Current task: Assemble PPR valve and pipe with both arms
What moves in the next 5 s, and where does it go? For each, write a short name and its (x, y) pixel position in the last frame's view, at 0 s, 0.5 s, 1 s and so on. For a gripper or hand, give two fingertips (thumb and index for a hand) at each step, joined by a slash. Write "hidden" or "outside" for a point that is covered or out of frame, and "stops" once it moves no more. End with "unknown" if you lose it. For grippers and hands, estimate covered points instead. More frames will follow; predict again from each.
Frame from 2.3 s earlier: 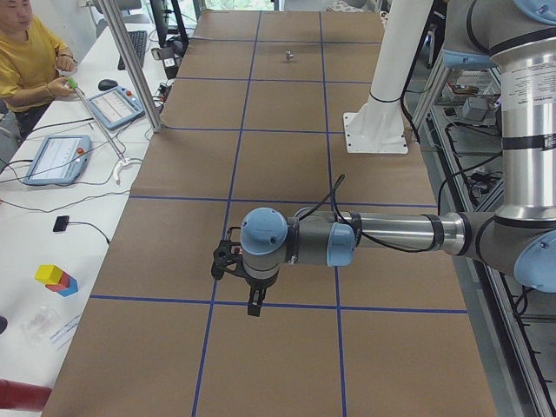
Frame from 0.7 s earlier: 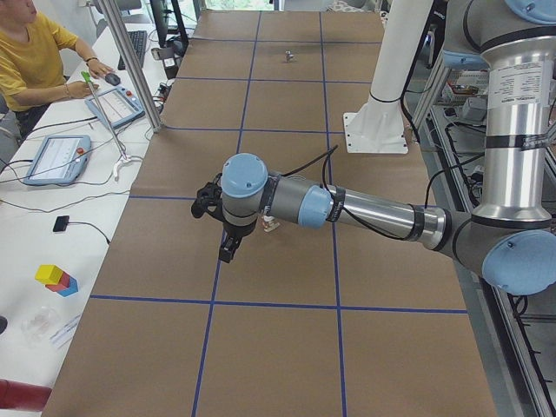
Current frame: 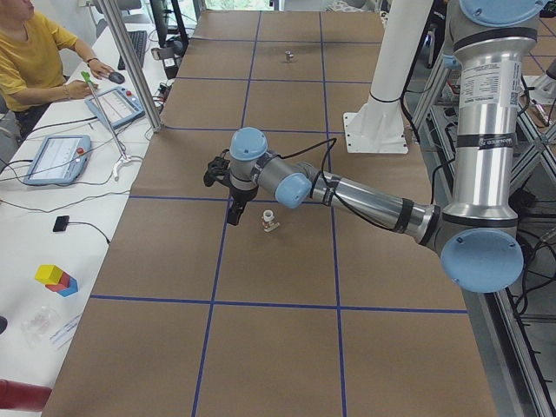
white PPR valve: (270, 221) (270, 221) (270, 221) (270, 221) (270, 221) (270, 221) (270, 221) (271, 215) (275, 188) (279, 160) (280, 142)
hand on the right: (102, 76)/(115, 73) (105, 77)/(118, 74) (109, 78)/(122, 74) (110, 78)/(122, 74) (110, 77)/(121, 74) (110, 78)/(122, 74) (111, 78)/(123, 74) (110, 78)/(122, 74) (103, 77)/(113, 76) (96, 75)/(104, 77) (92, 75)/(99, 78)
robot's left gripper: (235, 223)/(247, 200) (255, 220)/(264, 199) (263, 222)/(271, 202) (262, 224)/(269, 204) (260, 225)/(267, 207) (262, 227)/(269, 209) (265, 228)/(271, 212) (267, 222)/(271, 213) (268, 200)/(271, 191) (277, 162)/(279, 154) (277, 137)/(277, 131)

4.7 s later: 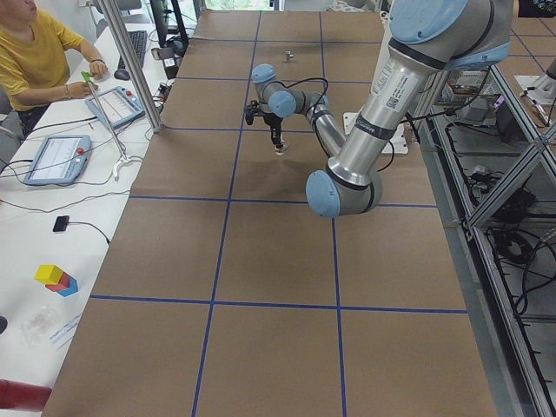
white PPR valve: (281, 147) (279, 138) (277, 130) (275, 123) stops
hand on the left: (88, 83)/(94, 89) (88, 83)/(94, 88) (88, 83)/(94, 88) (87, 84)/(93, 88) (86, 84)/(91, 89) (84, 85)/(89, 91) (80, 75)/(84, 82) (74, 63)/(76, 72) (72, 67)/(73, 74) stops
robot's left gripper: (279, 147)/(280, 140) (274, 127)/(274, 121) (275, 123)/(275, 117) (275, 124)/(275, 118) (275, 125)/(275, 119) (273, 127)/(273, 117) (276, 122)/(277, 108) (283, 132)/(287, 116) (284, 152)/(290, 136) stops
robot's right gripper: (271, 7)/(270, 0) (271, 8)/(270, 0) (271, 7)/(271, 0) (271, 8)/(271, 0) (271, 8)/(271, 0) (271, 8)/(271, 0) (271, 8)/(270, 0) (270, 15)/(268, 8) (271, 33)/(271, 27) (280, 48)/(278, 41) (285, 54)/(283, 47)

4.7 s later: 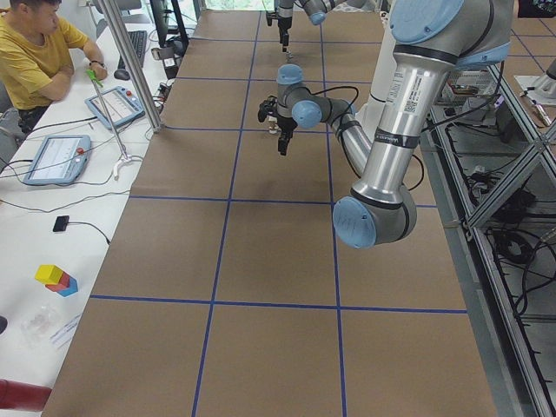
small metal pipe fitting: (289, 56) (289, 56) (289, 56) (287, 57) (281, 59) (274, 61) (270, 65) (268, 69) hidden hidden hidden
robot's left gripper: (283, 155)/(290, 139) (283, 155)/(290, 139) (283, 155)/(290, 139) (284, 156)/(290, 140) (283, 156)/(289, 140) (274, 163)/(283, 147) (271, 168)/(280, 151) stops
robot's right gripper: (284, 52)/(282, 44) (285, 56)/(283, 48) (288, 59)/(285, 52) (287, 59)/(286, 56) (285, 58)/(284, 56) (273, 61)/(272, 59) (268, 70)/(268, 67) (271, 82)/(271, 79) (270, 94)/(271, 91) (270, 107)/(271, 103) (269, 109)/(270, 105)

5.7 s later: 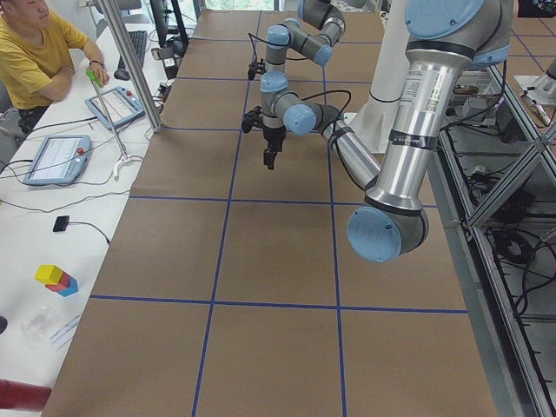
hand on the left: (70, 68)/(72, 74) (70, 68)/(72, 74) (70, 68)/(72, 74) (70, 68)/(72, 74) (70, 68)/(72, 74) (70, 68)/(72, 74) (70, 68)/(72, 74) (70, 68)/(72, 74) (70, 68)/(72, 74) (70, 68)/(72, 74) (70, 56)/(74, 63)
robot's left gripper: (271, 169)/(279, 152) (271, 169)/(279, 153) (270, 170)/(279, 153) (270, 170)/(278, 153) (270, 170)/(278, 154) (270, 171)/(278, 154) (270, 170)/(278, 154) (270, 170)/(278, 153) (270, 170)/(278, 153) (258, 182)/(269, 165) (241, 216)/(257, 198)
robot's right gripper: (270, 111)/(271, 107) (270, 112)/(271, 108) (270, 111)/(271, 108) (270, 111)/(271, 108) (270, 112)/(271, 108) (269, 114)/(272, 106) (269, 114)/(272, 102) (269, 114)/(272, 102) (257, 101)/(262, 90) (247, 73)/(249, 63) (253, 47)/(251, 37)

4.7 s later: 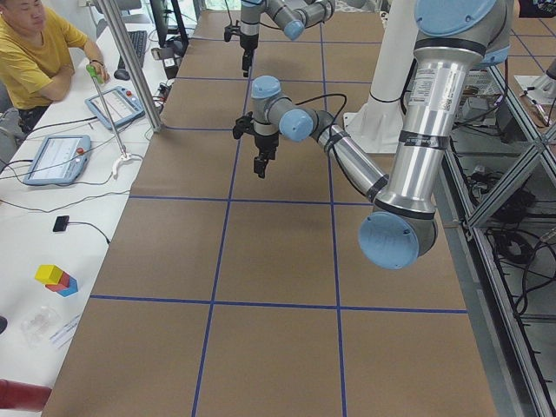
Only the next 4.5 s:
hand on the left: (70, 68)/(72, 74) (70, 45)/(75, 52) (79, 61)/(86, 69) (86, 77)/(93, 86) stops
hand on the right: (93, 74)/(103, 83) (92, 69)/(100, 77) (89, 65)/(96, 74) (85, 64)/(92, 73) (81, 64)/(88, 73) (76, 64)/(85, 73) (75, 65)/(83, 73) stops
robot's left gripper: (249, 197)/(263, 179) (237, 238)/(254, 218) (249, 282)/(262, 256) (261, 299)/(271, 270) (260, 291)/(270, 262) (259, 292)/(270, 263) (261, 296)/(271, 266) (261, 296)/(271, 266) (262, 297)/(272, 267) (266, 299)/(275, 269)
robot's right gripper: (250, 60)/(250, 50) (257, 35)/(255, 26) (266, 20)/(264, 11) (272, 13)/(270, 4) (273, 11)/(271, 3) (273, 11)/(271, 2) (272, 5)/outside (279, 3)/outside stops

